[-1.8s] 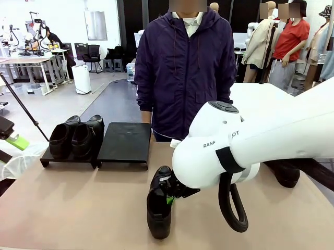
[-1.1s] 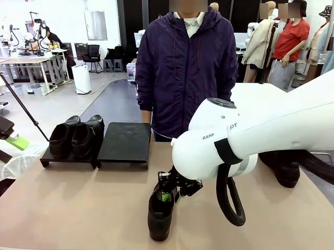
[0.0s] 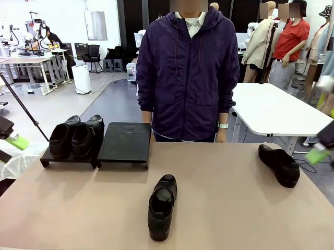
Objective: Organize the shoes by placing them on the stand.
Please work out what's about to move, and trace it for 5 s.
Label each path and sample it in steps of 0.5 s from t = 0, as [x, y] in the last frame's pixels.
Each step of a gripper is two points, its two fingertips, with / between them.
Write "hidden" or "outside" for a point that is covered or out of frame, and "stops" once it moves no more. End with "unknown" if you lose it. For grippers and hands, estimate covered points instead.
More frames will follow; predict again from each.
robot's left gripper: [25, 147]/[10, 159] [25, 147]/[10, 159] [25, 147]/[10, 159] [61, 148]/[40, 156] [164, 187]/[133, 183] [191, 199]/[161, 196] [191, 198]/[164, 195] [194, 201]/[168, 198] [193, 205]/[167, 203] [191, 207]/[172, 205] [182, 206]/[177, 206]
robot's right gripper: outside/[313, 160] outside outside stops

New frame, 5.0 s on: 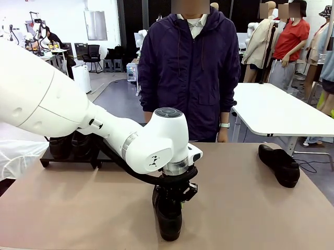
black leather shoe: [166, 207] [164, 196] [156, 178] [122, 148] [106, 148] [114, 142] [114, 126] [111, 124] [111, 129] [114, 132] [117, 134]
robot's left gripper: [182, 206]/[177, 206] [180, 206]/[178, 205] [172, 179]/[170, 179] [124, 152]/[123, 151] [116, 155]/[115, 154] [121, 150]/[119, 149] [124, 127]/[123, 127] [118, 127]/[117, 127] [118, 130]/[117, 130] [122, 132]/[121, 132] [126, 131]/[117, 130]

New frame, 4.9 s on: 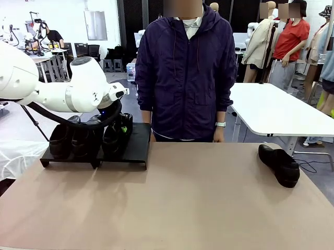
robot's left gripper: [126, 131]/[118, 130] [129, 128]/[113, 127] [114, 123]/[101, 123] [45, 136]/[40, 143] [32, 149]/[25, 158] [32, 146]/[26, 154] stops
robot's right gripper: outside outside outside outside outside outside [317, 161]/[287, 163] [291, 157]/[268, 165] [285, 158]/[264, 165] [281, 149]/[260, 154] [287, 154]/[267, 155]

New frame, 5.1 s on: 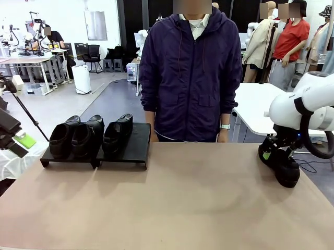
black leather shoe: [280, 166] [280, 166] [280, 166] [280, 163] [280, 159] [288, 164] [299, 177] [273, 185] [216, 194] [189, 197] [182, 199]
robot's right gripper: [287, 155]/[267, 157] [282, 160]/[264, 161] [277, 161]/[263, 161] [273, 162]/[269, 162] [274, 156]/[273, 156] [281, 154]/[280, 154] [292, 168]/[291, 168] [275, 171]/[273, 171] [206, 190]/[205, 190] [178, 192]/[177, 192] [171, 192]/[168, 193]

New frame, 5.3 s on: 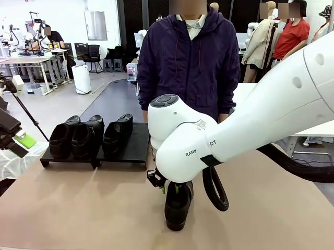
robot's left gripper: [32, 146]/[26, 154] [32, 146]/[26, 154] [32, 146]/[26, 154] [32, 146]/[26, 154] [32, 146]/[26, 154] [35, 147]/[28, 155] [131, 174]/[110, 174] [174, 189]/[149, 186] [179, 187]/[155, 184] [180, 193]/[157, 189] [175, 193]/[163, 191]
robot's right gripper: [176, 190]/[165, 191] [184, 182]/[159, 180] [265, 162]/[236, 157] [314, 164]/[285, 157] stops

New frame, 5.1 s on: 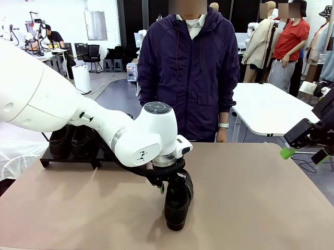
black leather shoe: [178, 199] [177, 185] [164, 165] [134, 138] [134, 136] [134, 126] [138, 127] [140, 131] [138, 133] stops
robot's left gripper: [174, 193]/[164, 191] [171, 189]/[169, 188] [156, 150]/[154, 150] [116, 128]/[115, 128] [127, 133]/[126, 133] [126, 123]/[125, 123] [131, 124]/[130, 124] [133, 131]/[132, 131] [130, 130]/[129, 130] [133, 132]/[126, 132] [135, 126]/[118, 124]

